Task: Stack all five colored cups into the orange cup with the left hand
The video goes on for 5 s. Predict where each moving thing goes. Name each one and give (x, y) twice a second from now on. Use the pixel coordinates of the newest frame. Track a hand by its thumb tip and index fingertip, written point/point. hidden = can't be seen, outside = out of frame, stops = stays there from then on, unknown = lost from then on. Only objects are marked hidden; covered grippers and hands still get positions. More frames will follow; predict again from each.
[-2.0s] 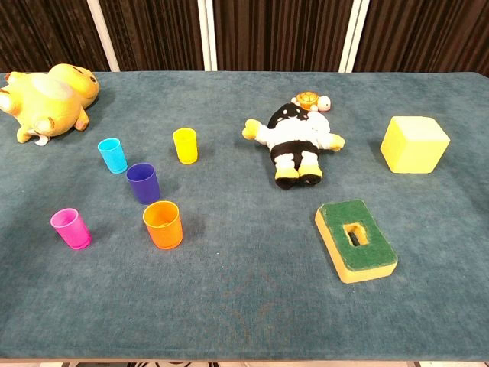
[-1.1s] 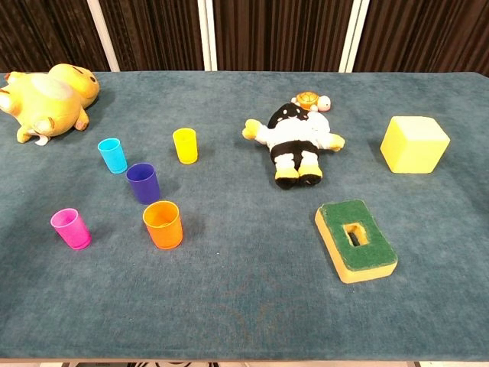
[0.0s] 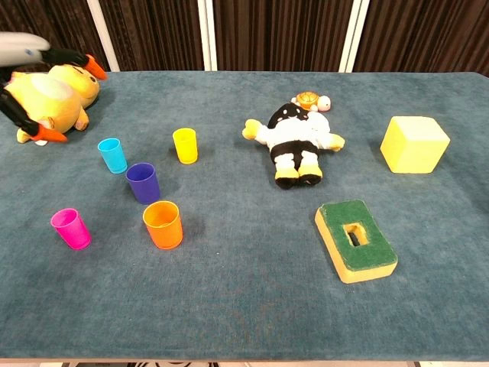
dark blue cup: (144, 183) (144, 183) (144, 183) (144, 183) (145, 184) (155, 164) (170, 173) (159, 187) (161, 202) (162, 223) (162, 223)
left robot hand: (66, 139)/(105, 78) (95, 171)/(132, 124) (118, 181)/(147, 147) (131, 187)/(150, 163) (136, 189)/(152, 166) (144, 169)/(161, 144) (155, 177)/(179, 151) (144, 192)/(170, 167) (144, 204)/(179, 177) (140, 193)/(199, 128) (154, 128)/(185, 78)

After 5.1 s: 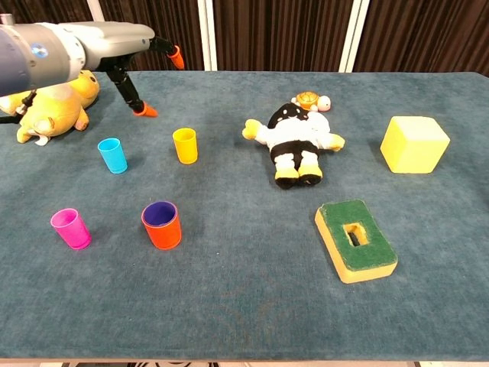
yellow cup: (186, 146) (186, 146) (186, 146) (184, 146) (182, 146) (188, 136) (178, 142) (152, 166) (147, 188) (156, 196) (158, 204)
left robot hand: (157, 115)/(182, 68) (165, 137)/(186, 102) (178, 150)/(193, 125) (182, 150)/(193, 132) (182, 148)/(190, 133) (187, 139)/(197, 124) (174, 145)/(191, 130) (143, 169)/(169, 154) (137, 192)/(163, 176) (147, 201)/(173, 185) (148, 205)/(181, 186)

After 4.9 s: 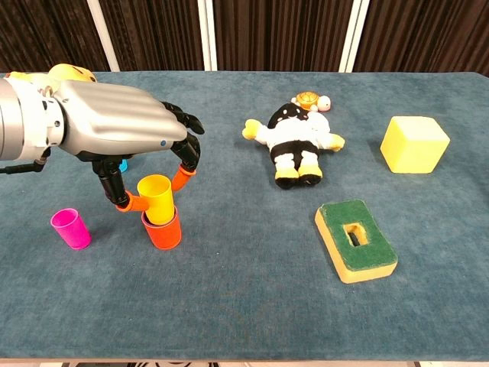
yellow cup: (157, 199) (161, 221) stops
light blue cup: (113, 155) (113, 155) (113, 155) (113, 155) (113, 155) (113, 155) (111, 156) (112, 156) (119, 149) (134, 147) (152, 174)
left robot hand: (148, 205)/(173, 189) (144, 201)/(198, 167) (122, 171)/(182, 119) (94, 139)/(124, 94) (103, 159)/(125, 128) (103, 163)/(121, 137) (102, 165)/(117, 143) (106, 162)/(117, 144) (113, 154)/(125, 137) (125, 152)/(140, 133) (140, 181)/(161, 161)

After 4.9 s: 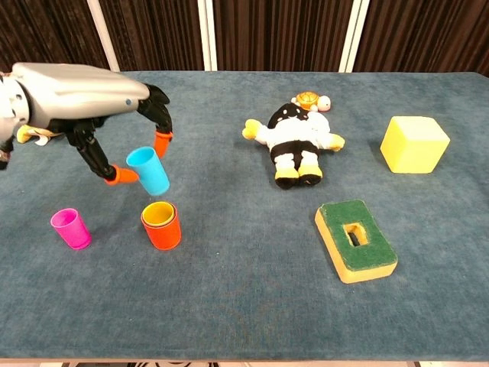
light blue cup: (149, 171) (162, 189) (155, 195) (158, 212) (160, 219) stops
pink cup: (71, 229) (71, 229) (71, 229) (71, 229) (71, 229) (71, 229) (71, 229) (71, 229) (76, 222) (103, 188) (131, 176)
left robot hand: (138, 177)/(158, 158) (151, 196)/(172, 176) (144, 201)/(166, 182) (138, 210)/(179, 175) (104, 212)/(147, 173) (50, 220)/(89, 186) (40, 234)/(73, 204) (54, 236)/(78, 213) (66, 228)/(85, 209) (93, 193)/(112, 175) (122, 182)/(141, 163)

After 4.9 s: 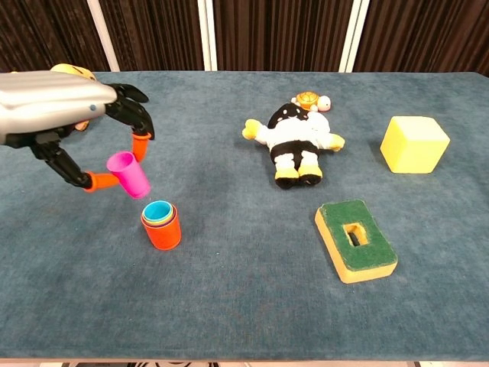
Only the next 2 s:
pink cup: (128, 174) (144, 184) (153, 194) (161, 219) (161, 219)
left robot hand: (118, 180)/(138, 161) (134, 189)/(153, 171) (143, 200)/(162, 182) (141, 209)/(168, 183) (125, 172)/(161, 129)

